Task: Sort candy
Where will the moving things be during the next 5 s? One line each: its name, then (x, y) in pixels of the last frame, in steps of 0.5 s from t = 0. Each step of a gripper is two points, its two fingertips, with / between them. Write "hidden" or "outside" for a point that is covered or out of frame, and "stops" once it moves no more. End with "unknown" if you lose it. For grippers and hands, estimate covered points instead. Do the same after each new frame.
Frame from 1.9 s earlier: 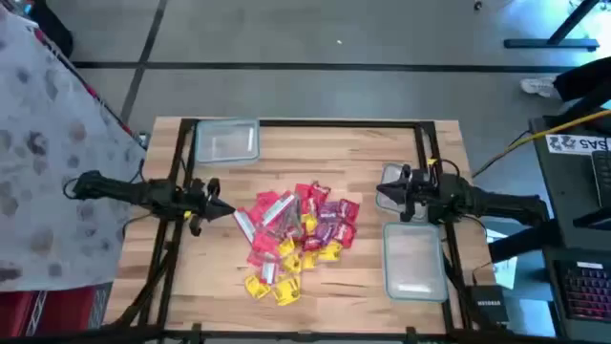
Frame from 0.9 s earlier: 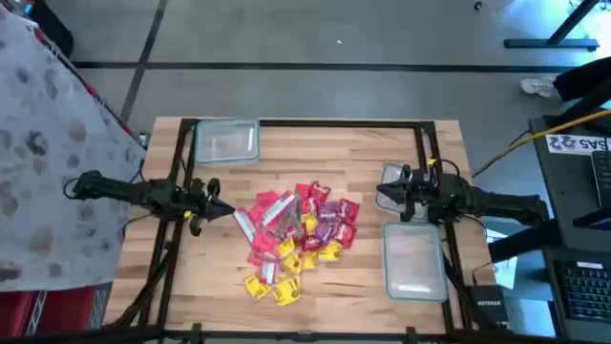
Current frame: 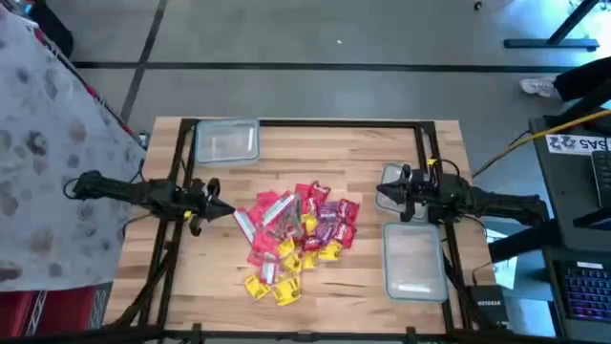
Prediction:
clear plastic container with teal rim: (227, 140) (227, 140) (227, 140) (227, 140) (227, 140) (227, 140) (227, 140) (227, 142) (227, 142) (222, 145) (220, 174)
left gripper: (235, 209)/(235, 211) (235, 209)/(235, 211) (235, 209)/(235, 211) (223, 186)/(223, 187) (186, 126)/(189, 127) (204, 113)/(207, 115) (227, 117)/(232, 120) (242, 132)/(249, 139) (239, 149)/(242, 159) (238, 155)/(240, 160) (238, 166)/(241, 167)
right gripper: (376, 187)/(376, 189) (378, 169)/(378, 171) (379, 151)/(379, 152) (373, 146)/(373, 148) (362, 156)/(362, 158) (364, 148)/(364, 150) (365, 146)/(365, 148) (364, 148)/(364, 150) stops

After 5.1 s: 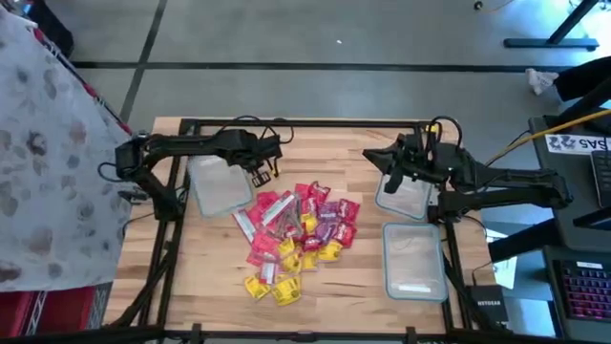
clear plastic container with teal rim: (220, 182) (217, 186) (216, 184) (216, 180) (214, 174) (223, 169) (237, 159) (238, 158) (239, 157) (233, 157) (212, 168)
left gripper: (239, 168)/(242, 169) (239, 174)/(242, 175) (238, 179)/(240, 180) (236, 185)/(239, 186) (235, 183)/(238, 183) (241, 180)/(243, 182) (247, 175)/(250, 177) (247, 175)/(250, 177) (247, 174)/(250, 176) (244, 175)/(247, 177) (231, 187)/(232, 189)

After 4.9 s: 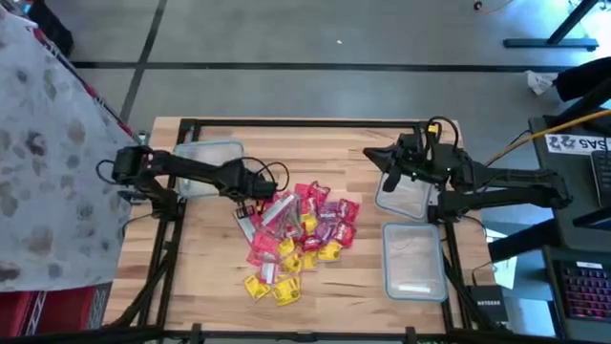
clear plastic container with teal rim: (210, 169) (218, 162) (226, 163) (226, 162) (227, 164) (224, 163) (221, 167) (230, 162) stops
left gripper: (231, 187)/(232, 190) (232, 183)/(233, 186) (240, 183)/(241, 186) (242, 183)/(243, 185) (240, 185)/(241, 188) (238, 185)/(239, 188) (240, 184)/(241, 187) (245, 183)/(246, 185) (246, 183)/(247, 185) (246, 182)/(247, 185) (245, 178)/(246, 181)

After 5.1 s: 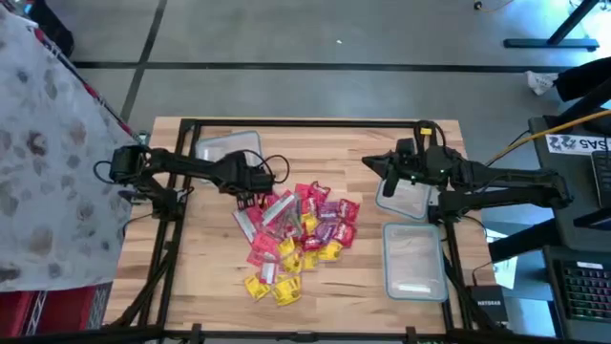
clear plastic container with teal rim: (229, 158) (227, 157) (228, 153) (234, 154) (240, 159) (245, 163) (228, 207) (205, 260) (197, 270) (194, 269) (199, 269)
left gripper: (244, 177)/(245, 180) (243, 176)/(244, 179) (245, 171)/(246, 174) (250, 171)/(251, 174) (253, 177)/(254, 180) (255, 183)/(256, 186) (244, 215)/(246, 217) (230, 252)/(233, 253) (225, 257)/(229, 258) (220, 253)/(228, 254) (219, 244)/(228, 246)

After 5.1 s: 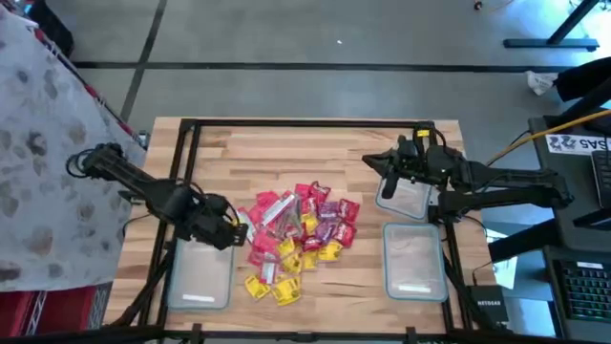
yellow candy packet: (257, 286) (257, 286) hidden hidden (257, 286) (257, 286) (257, 286) hidden (247, 258) (249, 256) hidden
yellow candy packet: (286, 290) (286, 290) (286, 290) (298, 261) (310, 232) (310, 207) (309, 202) stops
yellow candy packet: (308, 223) (308, 223) (308, 223) (310, 209) (312, 196) (311, 175) (310, 171) stops
red candy packet: (344, 234) (344, 234) (344, 234) (349, 232) (354, 230) stops
red candy packet: (348, 210) (348, 210) (348, 210) (353, 206) (357, 202) stops
red candy packet: (319, 193) (319, 193) (319, 193) (321, 186) (322, 178) (326, 163) (327, 160) stops
purple candy packet: (328, 210) (328, 210) (328, 210) (332, 203) (336, 195) (345, 184) (347, 182) stops
purple candy packet: (325, 230) (325, 230) (325, 230) (332, 222) (340, 213) (343, 209) stops
pink candy packet with white label: (246, 225) (246, 225) (246, 225) (246, 225) (245, 225) (244, 226) (243, 226) (243, 226) (241, 226) (234, 222) (231, 220)
pink candy packet with white label: (277, 208) (277, 208) (277, 208) (273, 206) (270, 203) (266, 201) (265, 201) (265, 201) (262, 197) (248, 182) (245, 178)
left gripper: (219, 243)/(228, 245) (260, 261)/(264, 260) (268, 298)/(272, 296) (279, 272)/(282, 271) (289, 246)/(292, 246) (288, 216)/(291, 216) (267, 269)/(270, 268) (249, 295)/(251, 294) (258, 248)/(261, 247) (261, 218)/(264, 218) (257, 208)/(260, 208)
right gripper: (362, 157)/(362, 159) (360, 164)/(360, 166) (361, 163)/(361, 165) (362, 166)/(362, 168) (363, 169)/(363, 171) (363, 181)/(363, 183) (363, 176)/(363, 178) stops

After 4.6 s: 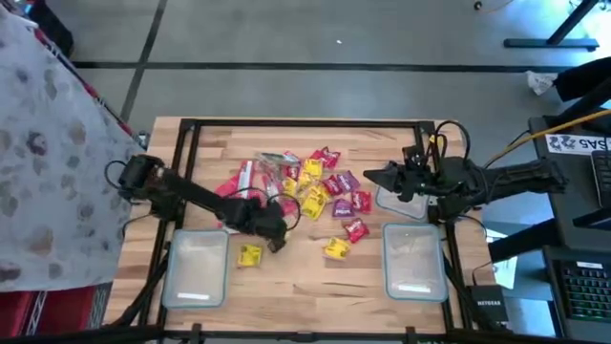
clear plastic container with teal rim: (196, 269) (201, 273) (207, 277) stops
yellow candy packet: (249, 255) hidden hidden hidden hidden (244, 188) stops
yellow candy packet: (314, 203) (314, 203) (314, 203) (314, 202) (314, 202) (314, 202) (308, 194) (303, 186) stops
yellow candy packet: (336, 248) (336, 248) (336, 248) (336, 248) (336, 248) (336, 248) (331, 222) (326, 195) (326, 188) stops
yellow candy packet: (312, 168) (312, 168) (312, 168) (312, 168) (312, 168) (312, 168) (310, 161) (307, 153) stops
red candy packet: (355, 229) (355, 229) (355, 229) (355, 229) (355, 229) (355, 229) (358, 226) (361, 223) (362, 223) (362, 223) (364, 212)
purple candy packet: (343, 208) (343, 208) (343, 208) (343, 208) (343, 208) (343, 208) (343, 194) (344, 179) stops
pink candy packet with white label: (232, 221) (231, 220) (230, 219) (230, 216) (229, 214) (229, 211) stops
left gripper: (261, 214)/(264, 214) (256, 206)/(259, 206) (251, 199)/(254, 199) (276, 216)/(278, 216) (300, 233)/(303, 233) (325, 250)/(327, 250) (325, 230)/(328, 230) (326, 210)/(329, 210) (335, 237)/(338, 237) (336, 208)/(339, 208) (343, 203)/(346, 203)

